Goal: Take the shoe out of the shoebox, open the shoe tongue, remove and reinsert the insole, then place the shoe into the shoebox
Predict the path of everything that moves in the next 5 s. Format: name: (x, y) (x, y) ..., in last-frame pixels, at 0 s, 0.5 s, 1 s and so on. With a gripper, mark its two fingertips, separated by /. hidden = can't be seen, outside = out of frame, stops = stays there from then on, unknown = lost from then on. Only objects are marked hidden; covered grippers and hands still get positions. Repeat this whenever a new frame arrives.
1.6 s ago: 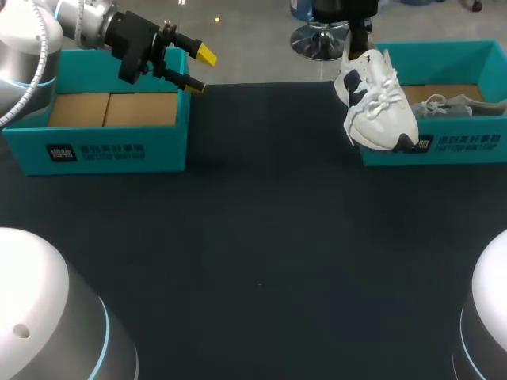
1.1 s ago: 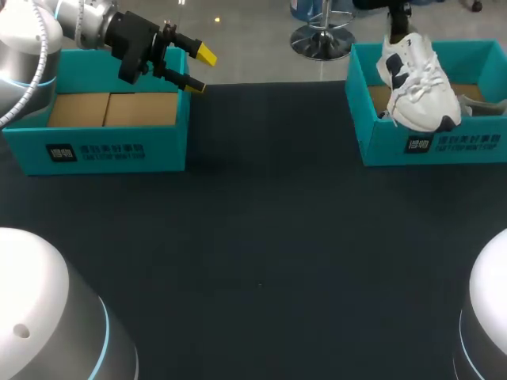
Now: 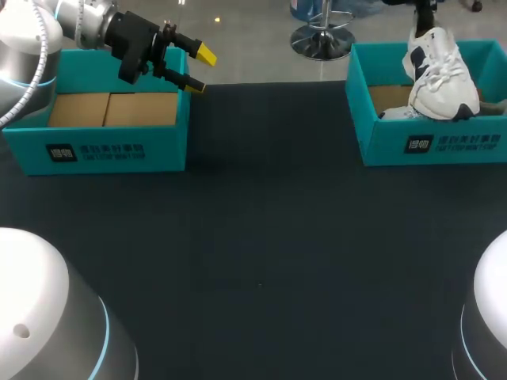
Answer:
white sneaker: (440, 76) (452, 69) (464, 61) (463, 55) (447, 49) (439, 42) (436, 41) (438, 51) (436, 63) (436, 62) (435, 69)
robot's right gripper: (424, 36)/(423, 32) (458, 27)/(457, 24) (475, 26)/(475, 23) (482, 29)/(484, 26) (490, 30)/(494, 28) (494, 30)/(500, 29) (494, 33)/(500, 31) (496, 43)/(501, 42) (494, 52)/(500, 51) (493, 51)/(499, 50) (490, 59)/(496, 58)

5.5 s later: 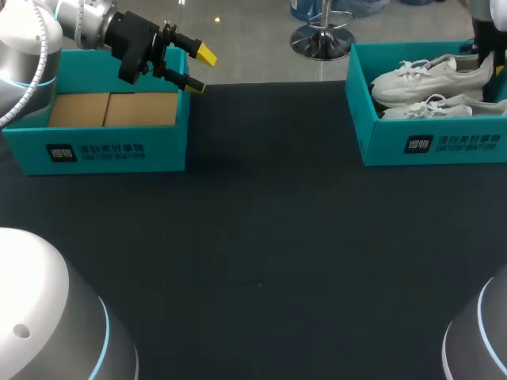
robot's left gripper: (214, 64)/(204, 88) (214, 64)/(204, 88) (214, 64)/(204, 88) (214, 64)/(204, 88) (214, 64)/(204, 88) (214, 64)/(204, 88) (222, 32)/(208, 69) (215, 19)/(207, 63) (211, 19)/(213, 63) (204, 11)/(214, 48) (199, 21)/(220, 43)
robot's right gripper: (489, 75)/(494, 74) (487, 84)/(493, 83) (477, 80)/(500, 76) (468, 61)/(504, 59) (459, 62)/(497, 62) (459, 68)/(499, 67) (459, 76)/(499, 74) (462, 87)/(503, 84) (461, 89)/(502, 84) (459, 105)/(500, 100) (463, 114)/(504, 110)

